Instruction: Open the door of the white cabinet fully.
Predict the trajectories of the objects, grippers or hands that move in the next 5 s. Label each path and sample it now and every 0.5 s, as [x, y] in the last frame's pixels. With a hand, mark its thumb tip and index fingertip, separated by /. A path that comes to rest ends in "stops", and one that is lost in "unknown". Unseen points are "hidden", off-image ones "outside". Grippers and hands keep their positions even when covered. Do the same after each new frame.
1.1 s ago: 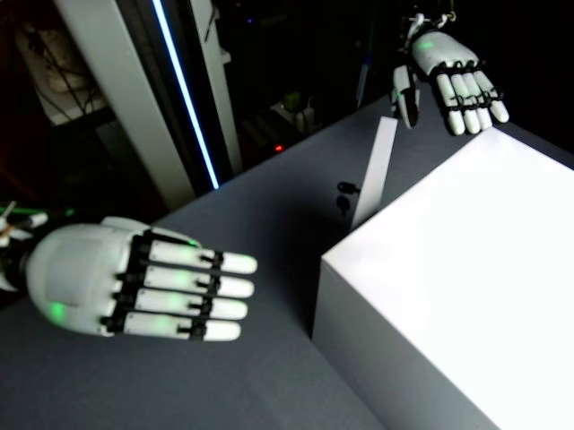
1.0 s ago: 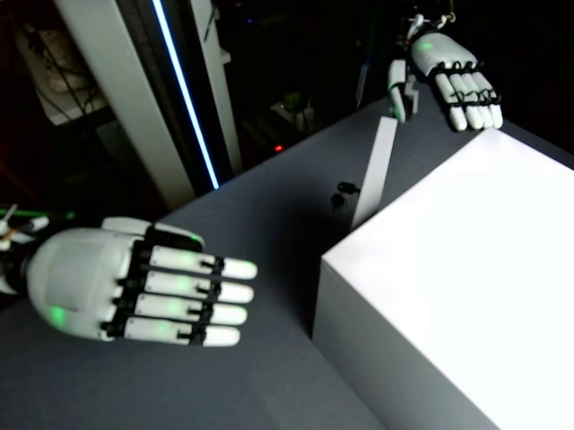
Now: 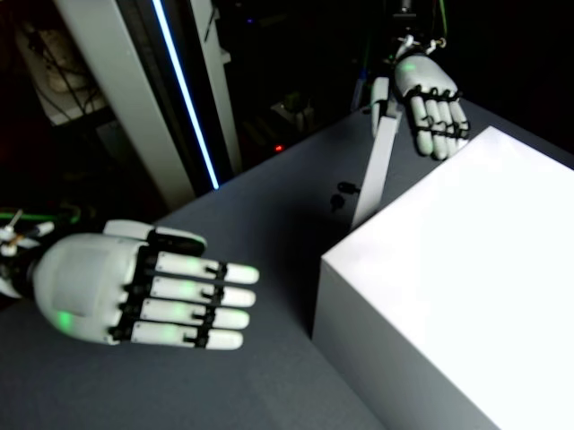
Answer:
white cabinet door: [363, 202] [363, 202] [359, 202] [347, 201] [335, 201] [305, 210] [277, 226] [258, 242] [254, 246] stops
left robot hand: [205, 248]/[259, 275] [205, 250]/[258, 277] [206, 249]/[260, 275] [205, 250]/[258, 276] [207, 249]/[260, 275] [207, 249]/[260, 275] [207, 251]/[260, 276] [207, 253]/[259, 278] [205, 259]/[256, 286] [193, 262]/[240, 288] [180, 264]/[222, 286]
right robot hand: [376, 137]/[426, 155] [364, 151]/[404, 173] [355, 150]/[389, 172] [345, 149]/[373, 172] [338, 149]/[358, 175] [320, 156]/[328, 181] [305, 161]/[304, 185] [294, 163]/[287, 187] [283, 167]/[266, 189] [319, 152]/[335, 159] [366, 133]/[427, 122]

